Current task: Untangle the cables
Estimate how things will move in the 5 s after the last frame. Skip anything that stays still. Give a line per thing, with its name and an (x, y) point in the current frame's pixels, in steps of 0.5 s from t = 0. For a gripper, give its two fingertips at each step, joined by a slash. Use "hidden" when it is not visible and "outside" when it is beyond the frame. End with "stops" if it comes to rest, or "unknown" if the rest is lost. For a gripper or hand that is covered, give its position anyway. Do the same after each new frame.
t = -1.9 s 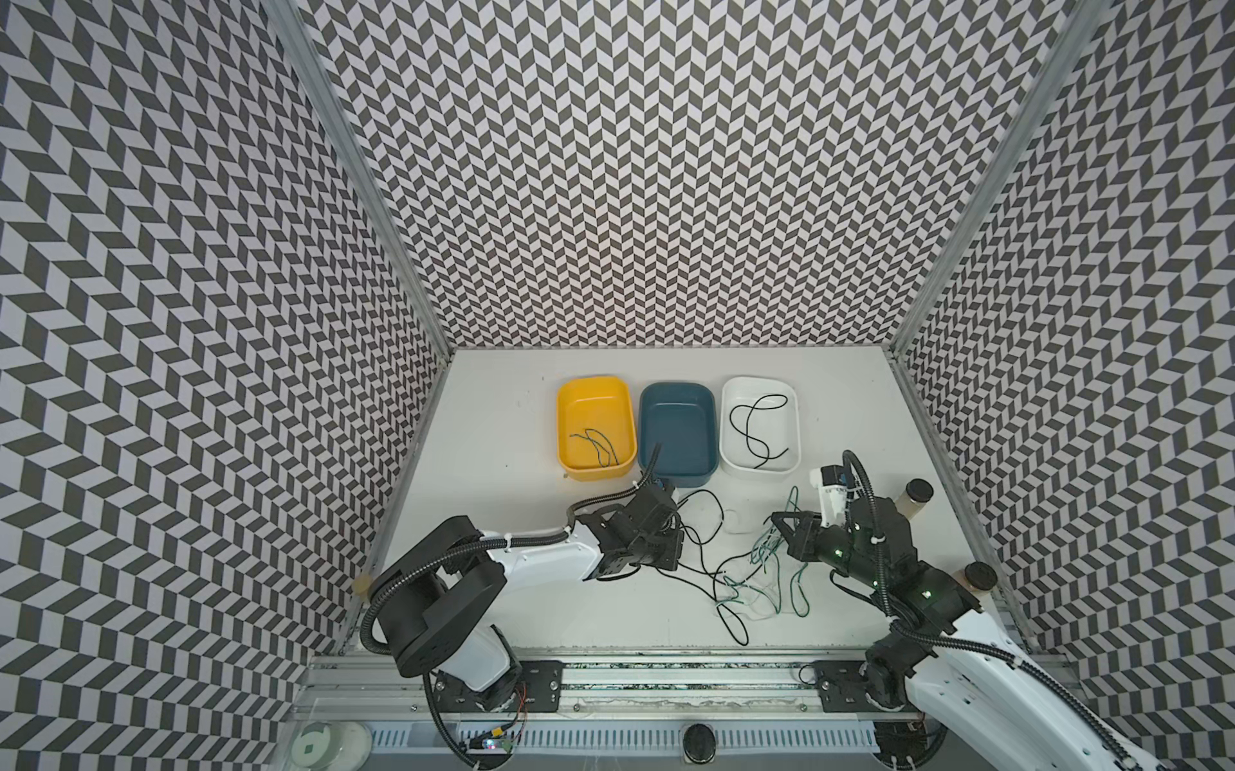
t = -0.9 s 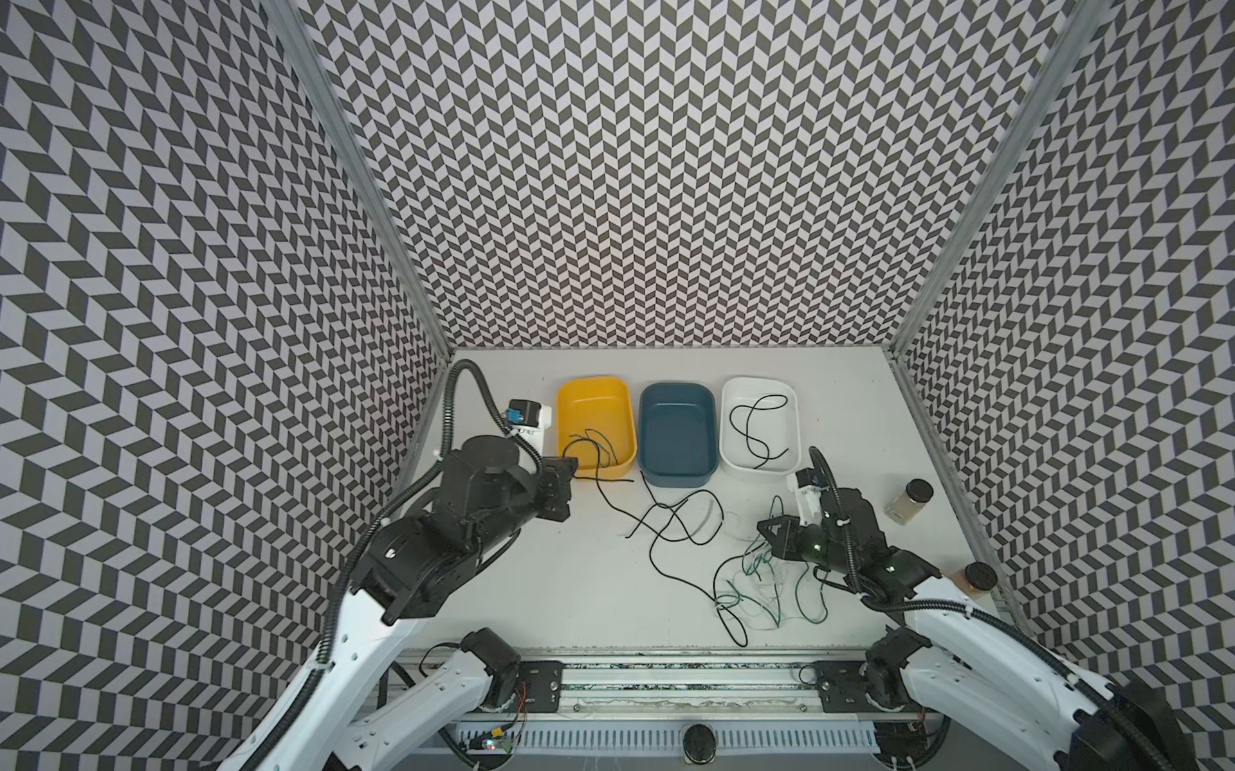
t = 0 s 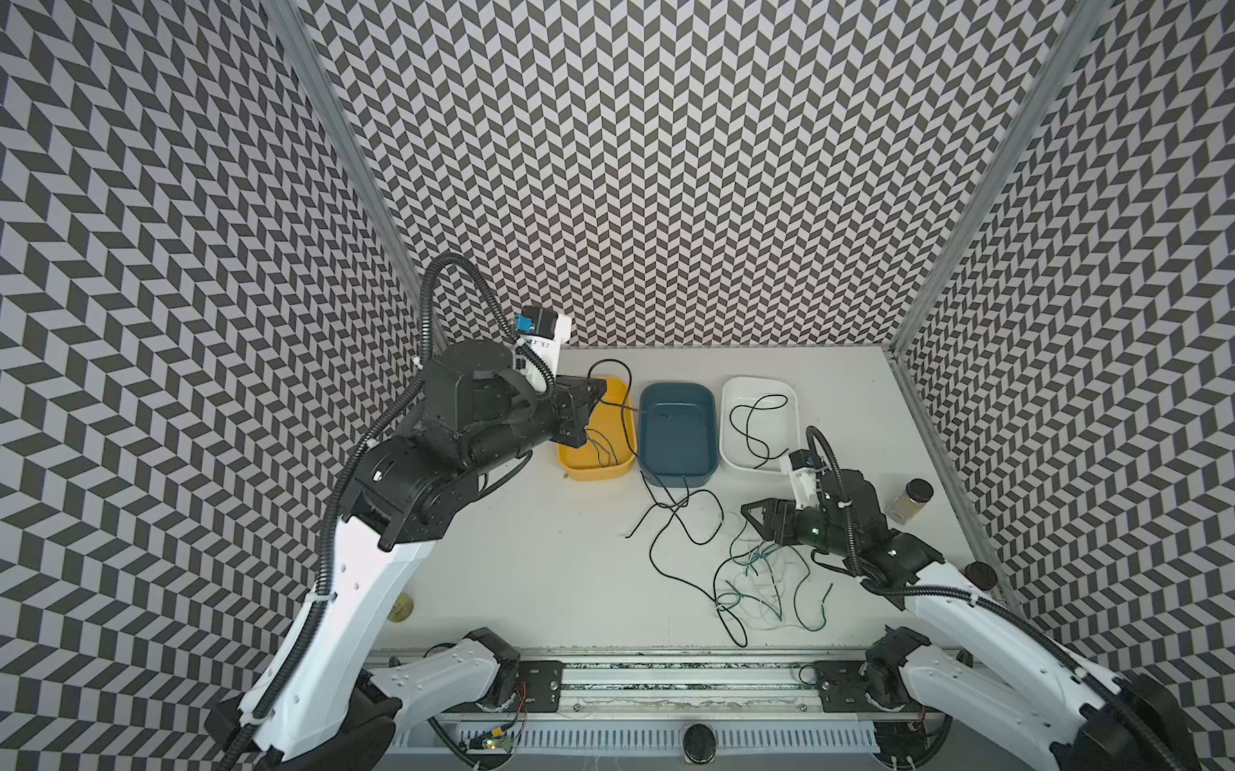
black cable: (637, 428) (691, 409) (733, 395) (744, 410) (751, 424) (754, 438) stops
robot's left gripper: (605, 385)/(606, 385) (662, 353)/(662, 353) (701, 337)/(702, 337) (737, 359)/(738, 359) (749, 381)/(750, 381) (756, 403)/(756, 403) (758, 416)/(762, 418) (758, 408)/(770, 413) (764, 401)/(778, 407) (728, 386)/(746, 394) (653, 474)/(671, 482)
robot's right gripper: (744, 506)/(764, 507) (783, 498)/(818, 499) (815, 511)/(857, 512) (824, 517)/(866, 518) (821, 519)/(863, 518) (818, 520)/(860, 518) (817, 521)/(859, 519) stops

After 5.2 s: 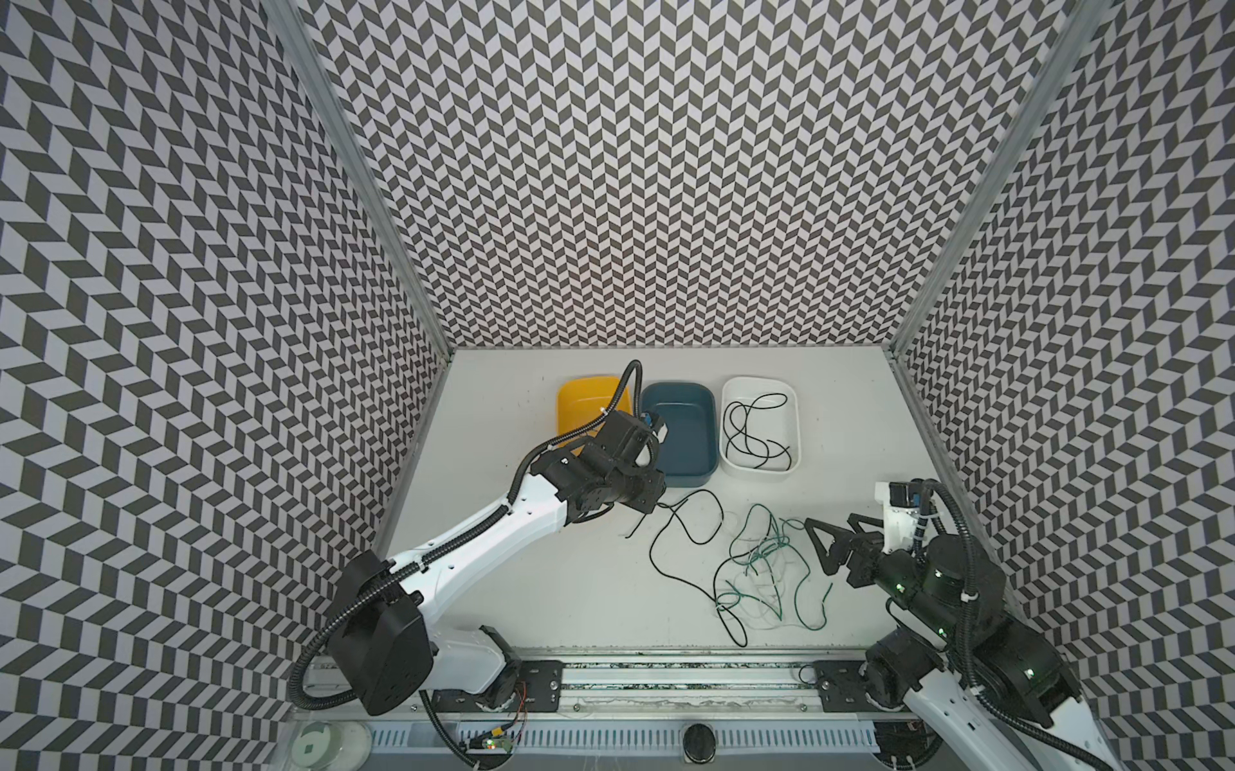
black cable: (681, 515) (681, 515) (681, 515) (681, 515) (681, 515) (681, 514) (681, 501) (676, 483) (670, 472) (665, 473) (646, 471)
robot's left gripper: (646, 481)/(665, 489) (640, 506)/(658, 513) (633, 519)/(650, 525) (634, 522)/(648, 527) (639, 523)/(642, 524) (640, 519)/(641, 519) (647, 490)/(648, 490) (646, 478)/(647, 478) (639, 462)/(640, 462) (639, 469)/(639, 469) (613, 471)/(614, 472)
robot's right gripper: (808, 520)/(849, 517) (807, 520)/(848, 517) (806, 520)/(846, 516) (806, 520)/(846, 517) (806, 520)/(846, 517) (806, 521)/(846, 517) (806, 521)/(846, 517) (786, 526)/(822, 518) (739, 530)/(765, 515) (706, 524)/(723, 512) (726, 509)/(726, 509)

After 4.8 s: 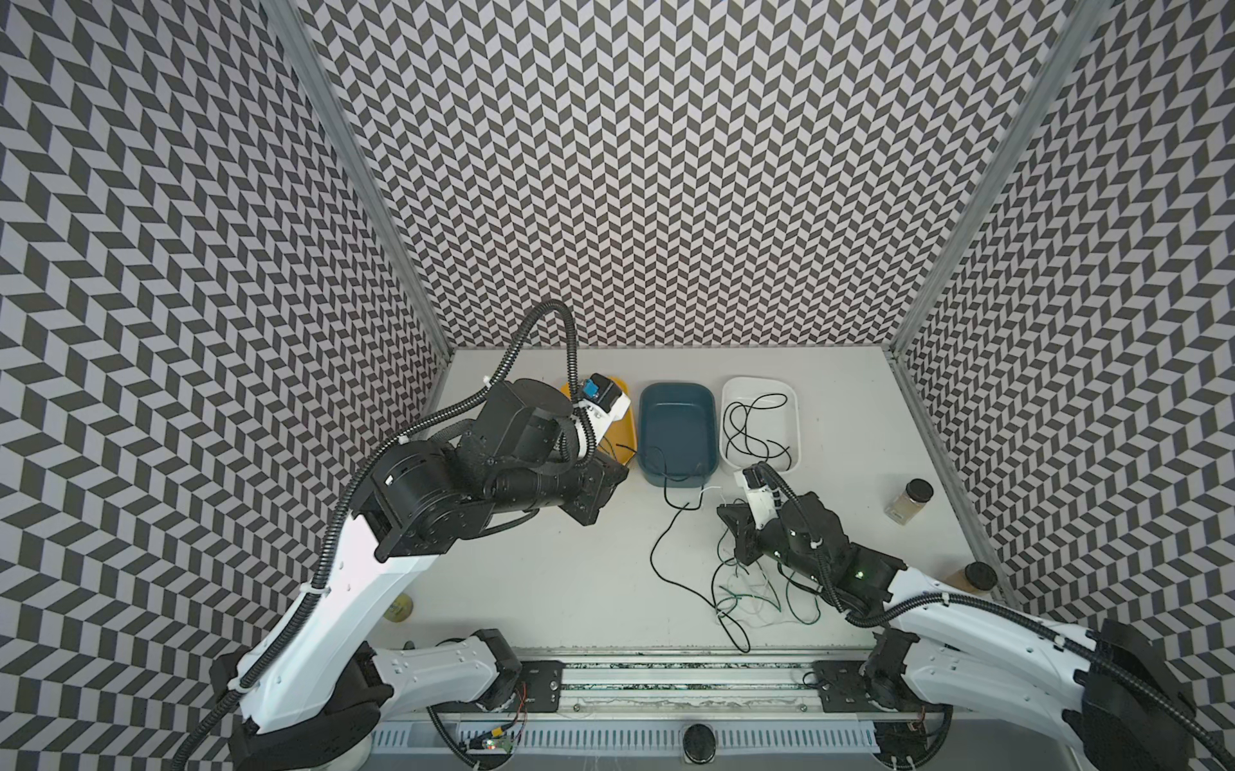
black cable: (656, 474) (627, 465) (638, 450) (679, 417) (729, 399) (751, 410) (750, 432) stops
robot's left gripper: (626, 474)/(626, 474) (578, 463)/(579, 463) (598, 444)/(599, 445) (650, 411)/(651, 411) (701, 383)/(702, 383) (742, 393)/(743, 393) (744, 421)/(744, 422) (751, 443)/(751, 444) (744, 443)/(752, 448) (746, 424)/(760, 432) (746, 397)/(762, 405)
robot's right gripper: (719, 507)/(719, 507) (742, 511)/(742, 511) (733, 513)/(766, 506) (777, 496)/(818, 500) (809, 498)/(853, 515) (813, 498)/(855, 516) (817, 497)/(859, 516) (816, 498)/(858, 516) (812, 499)/(854, 517) stops

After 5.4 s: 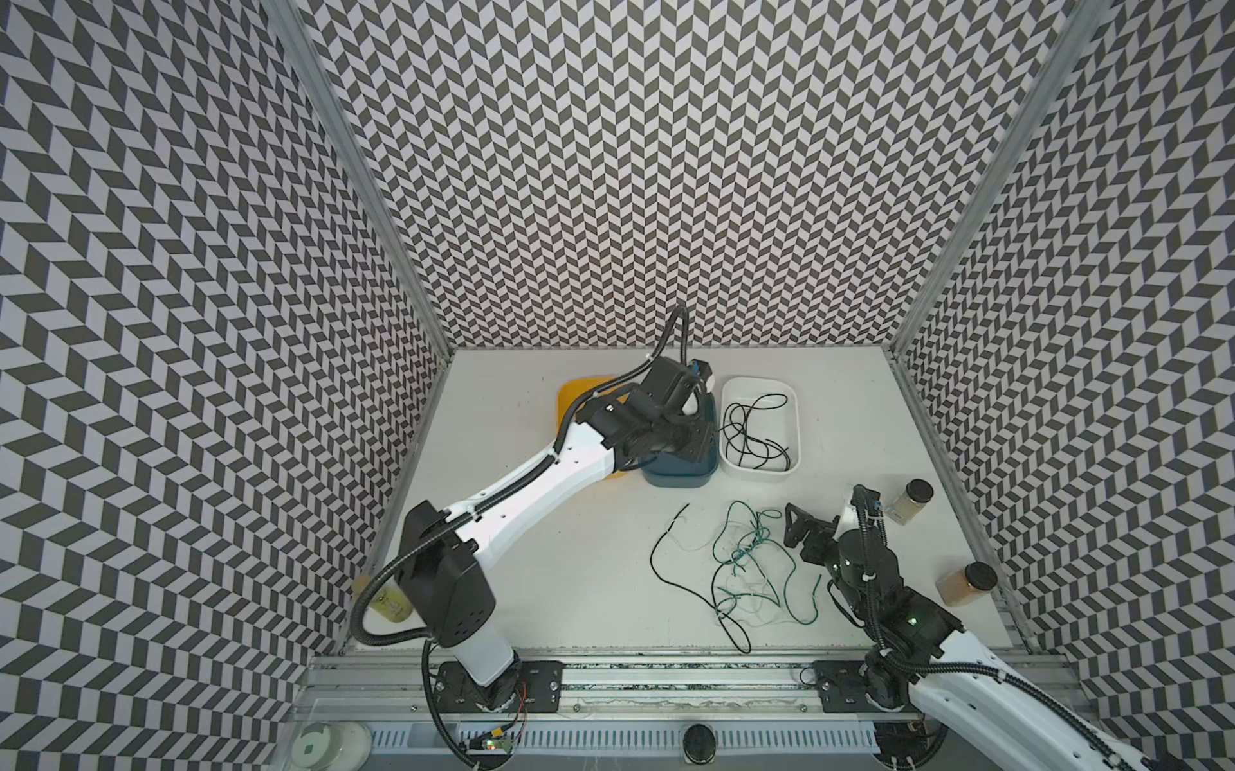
robot's left gripper: (696, 433)/(715, 440) (654, 543)/(673, 547) (651, 580)/(674, 581) (662, 584)/(683, 584) (670, 583)/(682, 583) (671, 561)/(677, 561) (678, 556)/(682, 556) (670, 553)/(676, 552) (654, 531)/(668, 529) (627, 510)/(642, 509) (616, 519)/(633, 518)
robot's right gripper: (793, 506)/(836, 519) (787, 506)/(830, 518) (784, 506)/(826, 518) (783, 506)/(825, 518) (783, 506)/(825, 518) (767, 510)/(807, 516) (750, 545)/(773, 537) (749, 630)/(769, 618) (740, 648)/(759, 633) (734, 629)/(754, 616) (730, 634)/(740, 627)

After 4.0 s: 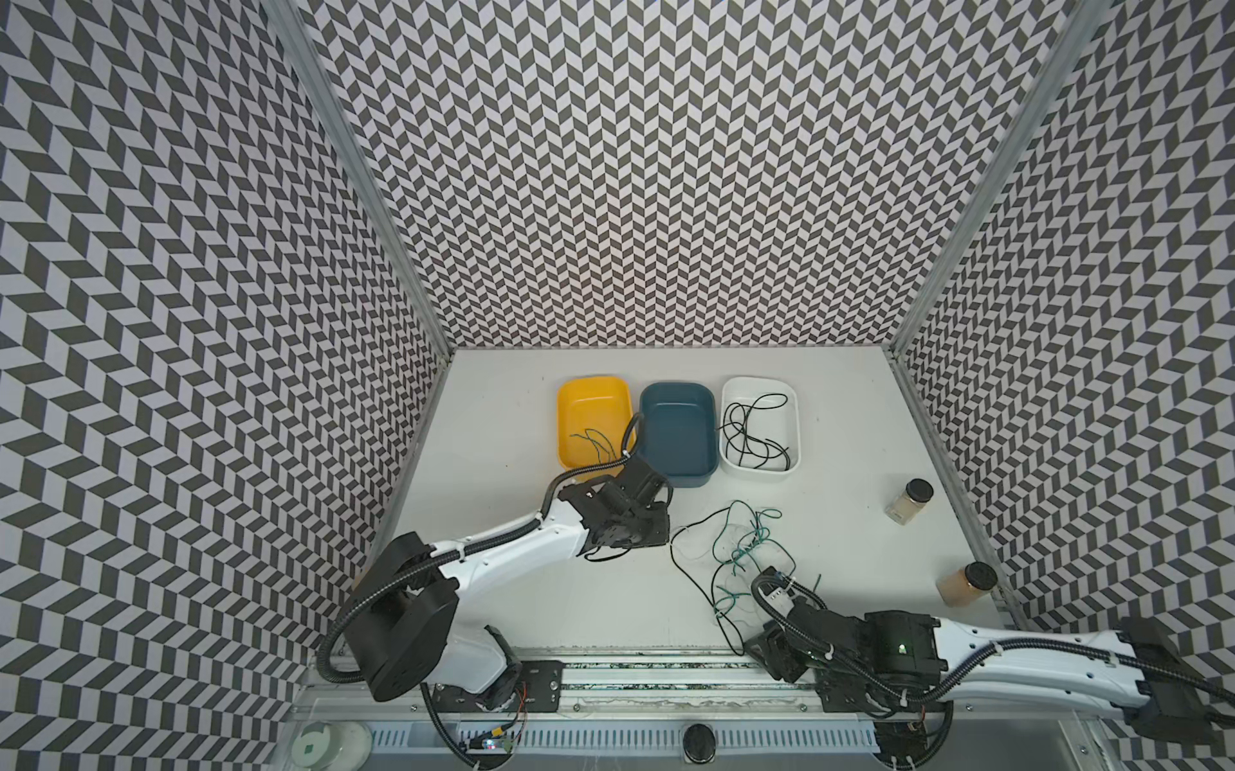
black cable: (708, 580) (708, 580) (708, 580) (708, 580) (704, 569) (682, 553) (684, 510) (704, 455) (736, 418) (753, 405) (745, 419)
green cable: (758, 561) (758, 561) (758, 561) (758, 561) (749, 559) (731, 557) (723, 554) stops
thin white cable: (735, 572) (735, 572) (735, 572) (735, 572) (727, 571) (706, 567) (696, 564) stops
robot's left gripper: (654, 531)/(668, 529) (627, 510)/(642, 509) (616, 519)/(633, 518) (615, 524)/(631, 522) (605, 517)/(621, 515) (550, 475)/(571, 471) (544, 493)/(566, 490) (535, 490)/(563, 486) (523, 494)/(569, 492) stops
robot's right gripper: (740, 648)/(759, 633) (734, 629)/(754, 616) (730, 634)/(740, 627) (725, 636)/(733, 629) (713, 610)/(714, 610) (672, 538)/(672, 538) (676, 491)/(676, 491) (710, 441)/(710, 441) (771, 382)/(771, 382) (781, 367)/(781, 367) (761, 380)/(761, 380)

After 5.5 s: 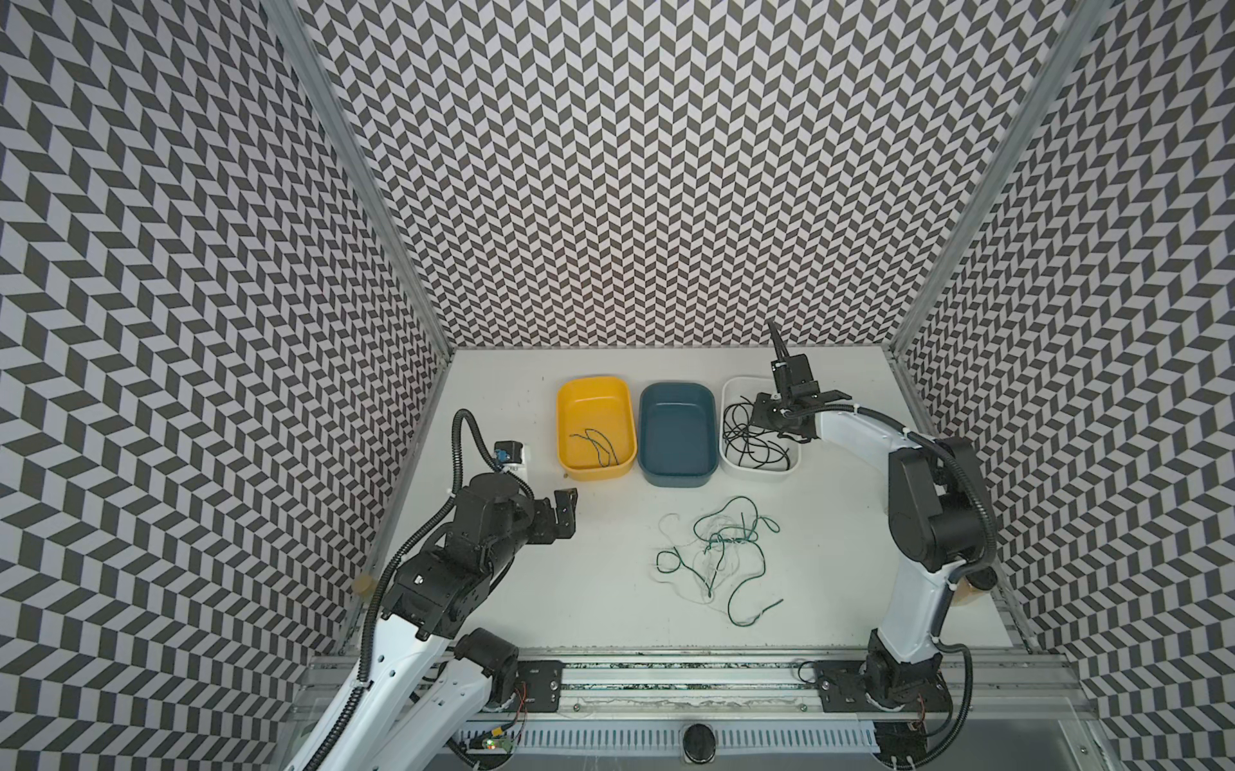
robot's right gripper: (771, 412)/(771, 412) (775, 423)/(775, 423) (777, 410)/(782, 412) (778, 401)/(790, 405) (783, 397)/(798, 403) (764, 447)/(784, 453) (750, 528)/(770, 532) (761, 568)/(782, 574) (744, 571)/(763, 580) (747, 575)/(760, 582) (750, 568)/(750, 568)

